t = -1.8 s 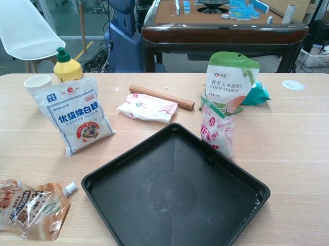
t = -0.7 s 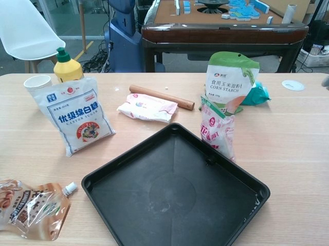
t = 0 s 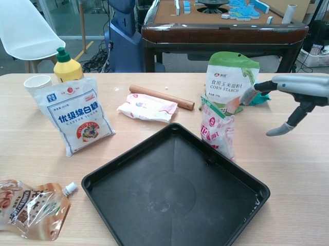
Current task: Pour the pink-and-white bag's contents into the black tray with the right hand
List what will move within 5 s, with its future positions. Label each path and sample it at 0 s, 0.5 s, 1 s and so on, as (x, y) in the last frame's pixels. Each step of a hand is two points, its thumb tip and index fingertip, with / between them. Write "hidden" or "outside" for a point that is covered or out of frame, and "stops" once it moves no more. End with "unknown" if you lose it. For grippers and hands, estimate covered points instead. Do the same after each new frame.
pink-and-white bag: (218, 129) (218, 129) (219, 130) (230, 137) (227, 137) (221, 136) (217, 135) (215, 134) (215, 133) (218, 126) (221, 111)
right robot hand: (266, 134)/(240, 101) (241, 140)/(221, 107) (233, 149)/(215, 117) (251, 157)/(229, 123) (253, 159)/(231, 127) (245, 157)/(224, 126) (231, 151)/(211, 120) (235, 150)/(213, 120) (228, 151)/(213, 122) (228, 142)/(220, 120) (231, 127)/(225, 104)

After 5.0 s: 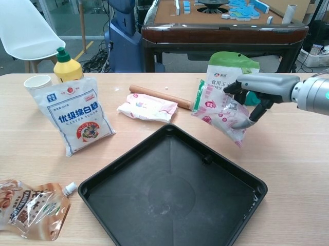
pink-and-white bag: (221, 111) (215, 110) (210, 117) (207, 124) (209, 128) (212, 126) (225, 113) (241, 101) (262, 127) (272, 152) (269, 161)
right robot hand: (231, 127)/(225, 104) (231, 122)/(212, 97) (229, 126)/(207, 106) (227, 128)/(203, 115) (230, 131)/(205, 118) (229, 136)/(211, 116) (236, 130)/(228, 103) (248, 123)/(243, 92) (270, 149)/(263, 115) (284, 173)/(270, 137) (283, 184)/(264, 143)

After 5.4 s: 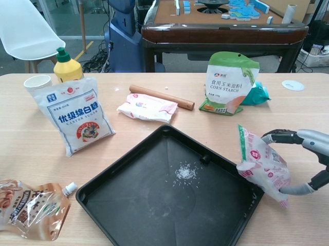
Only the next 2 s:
pink-and-white bag: (264, 165) (271, 165) (277, 165) stops
right robot hand: (280, 190)/(258, 145) (284, 190)/(250, 138) (291, 184)/(258, 130) (321, 166)/(287, 109) outside

